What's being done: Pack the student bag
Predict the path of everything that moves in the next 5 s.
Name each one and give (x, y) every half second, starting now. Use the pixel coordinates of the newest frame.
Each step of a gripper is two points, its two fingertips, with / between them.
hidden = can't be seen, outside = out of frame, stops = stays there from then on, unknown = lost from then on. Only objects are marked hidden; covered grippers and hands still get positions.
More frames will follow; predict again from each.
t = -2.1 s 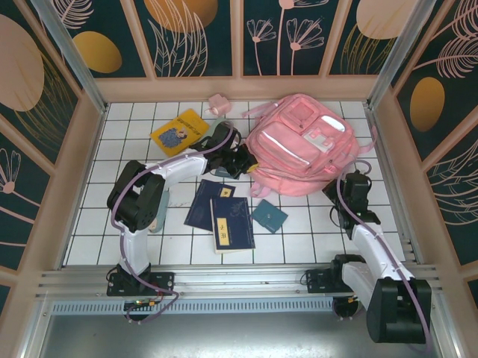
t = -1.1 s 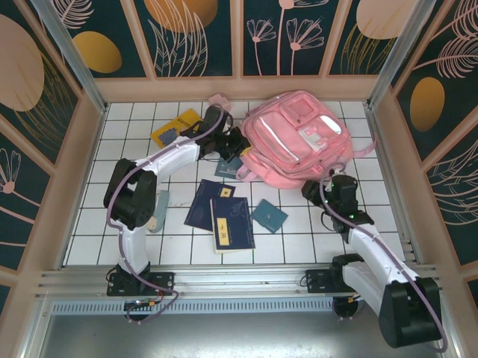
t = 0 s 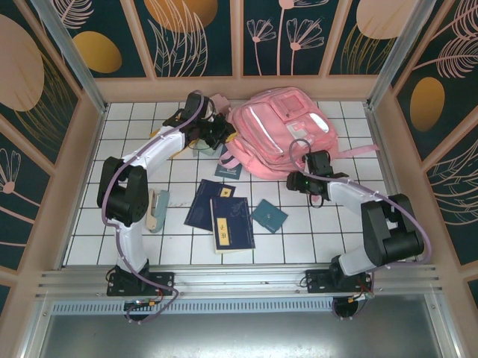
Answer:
pink backpack: (282, 133) (282, 133) (281, 132) (278, 130) (275, 129) stops
robot's left gripper: (234, 133)/(234, 133) (234, 133)/(234, 133) (231, 136)/(231, 136) (230, 137)/(230, 136) (227, 135)/(227, 135) (223, 133)/(223, 132) stops
robot's right gripper: (291, 182)/(305, 184) (294, 179)/(295, 179) (297, 179)/(297, 179) (299, 174)/(300, 174) (300, 168)/(301, 168) (301, 167)/(306, 171) (297, 171)/(303, 177) (292, 170)/(296, 179) (292, 167)/(293, 175) (293, 168)/(293, 171) (288, 166)/(289, 170)

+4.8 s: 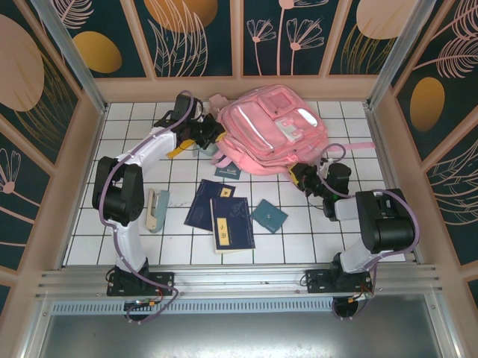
pink backpack: (272, 131) (272, 131) (276, 129) (279, 127) (301, 126) (308, 137) stops
robot's left gripper: (223, 133)/(224, 132) (223, 133)/(224, 133) (224, 136)/(224, 135) (227, 133)/(227, 133) (270, 116)/(270, 115) (260, 168)/(270, 164) (215, 137)/(232, 127) (199, 139)/(217, 132) (194, 143)/(212, 136) (194, 143)/(212, 137) (189, 150)/(210, 141)
robot's right gripper: (290, 167)/(290, 171) (291, 170)/(291, 170) (304, 170)/(304, 170) (313, 160)/(319, 168) (326, 145)/(339, 153) (309, 146)/(325, 150) (277, 158)/(292, 155) (268, 168)/(281, 165) (272, 167)/(279, 165) (277, 163)/(277, 163) (293, 122)/(294, 122)

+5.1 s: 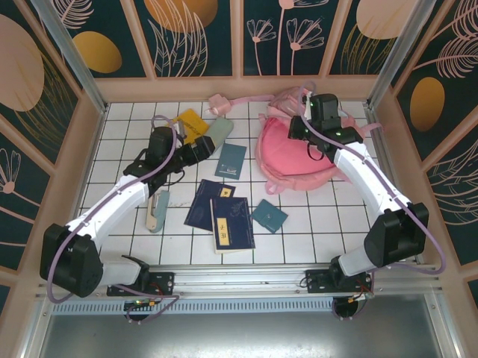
mint green pencil case: (214, 136) (214, 136) (214, 136) (214, 136) (214, 136) (214, 136) (214, 135) (210, 135) (213, 134) (236, 135) (273, 133)
robot's left gripper: (190, 154)/(210, 144) (193, 210)/(212, 200) (194, 208)/(215, 200) (203, 154)/(227, 151) (213, 163)/(236, 163) (204, 120)/(227, 123) (201, 132)/(223, 139) (208, 132)/(217, 134) (205, 120)/(214, 120) (240, 136)/(245, 134) (274, 129)/(277, 125)
robot's right gripper: (293, 124)/(294, 124) (282, 162)/(282, 162) (281, 167)/(282, 167) (277, 167)/(278, 167) (274, 169)/(275, 169) (274, 169)/(274, 169) (272, 169)/(273, 169) (272, 169)/(272, 169) (275, 149)/(276, 149) (292, 124)/(293, 125) (305, 109)/(305, 109)

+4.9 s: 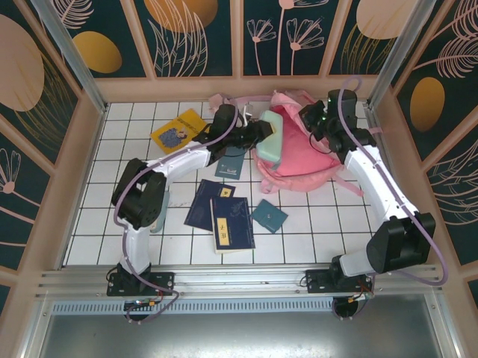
pink backpack: (307, 142) (303, 135) (305, 152) (306, 155) (308, 155) (311, 156) (313, 157) stops
mint green pencil case: (270, 137) (285, 115) (291, 136) hidden hidden (309, 160) (310, 162) hidden hidden hidden hidden
robot's left gripper: (269, 134)/(273, 131) (283, 113)/(288, 108) (293, 129)/(297, 124) (311, 150)/(320, 136) (294, 144)/(308, 131) (218, 120)/(244, 110) (136, 194)/(161, 181) (147, 213)/(169, 198) (157, 214)/(177, 198) (155, 213)/(179, 200) (158, 213)/(179, 204)
robot's right gripper: (302, 112)/(302, 113) (311, 92)/(311, 93) (300, 102)/(300, 103) (296, 100)/(296, 101) (306, 102)/(307, 102) (314, 107)/(314, 107) (307, 115)/(307, 116) (306, 121)/(306, 121) (304, 124)/(304, 124) stops

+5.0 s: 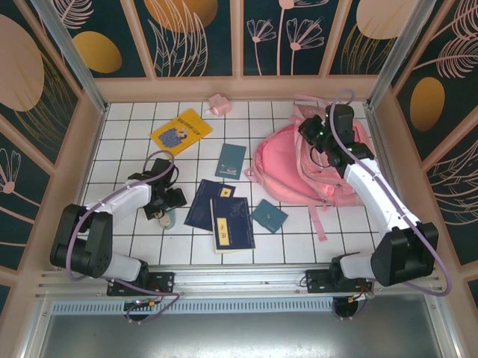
mint green pencil case: hidden hidden hidden hidden (315, 167) (315, 173) (314, 179) (314, 182) stops
blue and cream stapler: (166, 208) (167, 207) (166, 193) (205, 177) (243, 160) (275, 154) (300, 152) hidden hidden hidden hidden
robot's left gripper: (158, 213)/(179, 204) (161, 213)/(174, 208) (161, 198)/(174, 193) (182, 172)/(193, 167) (238, 165)/(247, 161) (300, 147)/(307, 142) (315, 158)/(321, 151) (326, 162)/(338, 151) (301, 156)/(315, 144) (273, 143)/(291, 134) (237, 124)/(261, 118)
robot's right gripper: (303, 125)/(304, 125) (302, 125)/(303, 126) (303, 124)/(303, 125) (306, 122)/(306, 123) (307, 121)/(307, 121) (306, 117)/(306, 117) (304, 110)/(305, 110) (304, 109)/(304, 109) (312, 110)/(312, 110) (324, 113)/(325, 114) (350, 106)/(350, 106)

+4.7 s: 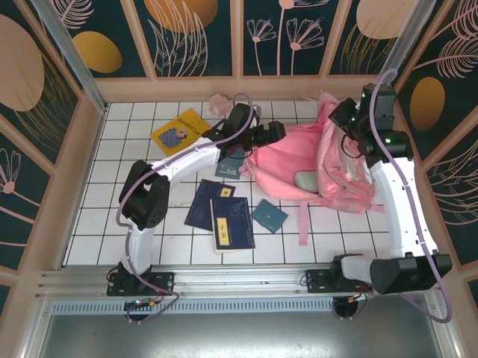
pink backpack: (316, 160) (317, 162) (317, 165) (317, 167) (317, 168) (317, 168) (319, 169) (320, 170) (320, 170) (321, 172) (328, 173)
pink pencil sharpener: (219, 105) (219, 105) (219, 105) (219, 105) (220, 105) (226, 106) (243, 118) (255, 127) (255, 128) (255, 128) (261, 130)
robot's left gripper: (260, 140)/(281, 132) (224, 118)/(248, 112) (199, 110)/(220, 100) (203, 103)/(222, 93) (203, 99)/(220, 87) (215, 105)/(230, 95) (231, 111)/(246, 102) (238, 127)/(256, 119) (234, 111)/(253, 104) (246, 118)/(263, 112) (256, 120)/(270, 115)
robot's right gripper: (340, 110)/(340, 110) (342, 109)/(343, 110) (324, 120)/(325, 120) (317, 125)/(318, 125) (311, 128)/(311, 128) (311, 128)/(311, 128) (313, 130)/(313, 130) (314, 132)/(314, 132) (314, 133)/(314, 134) (311, 140)/(312, 140) (293, 155)/(293, 155)

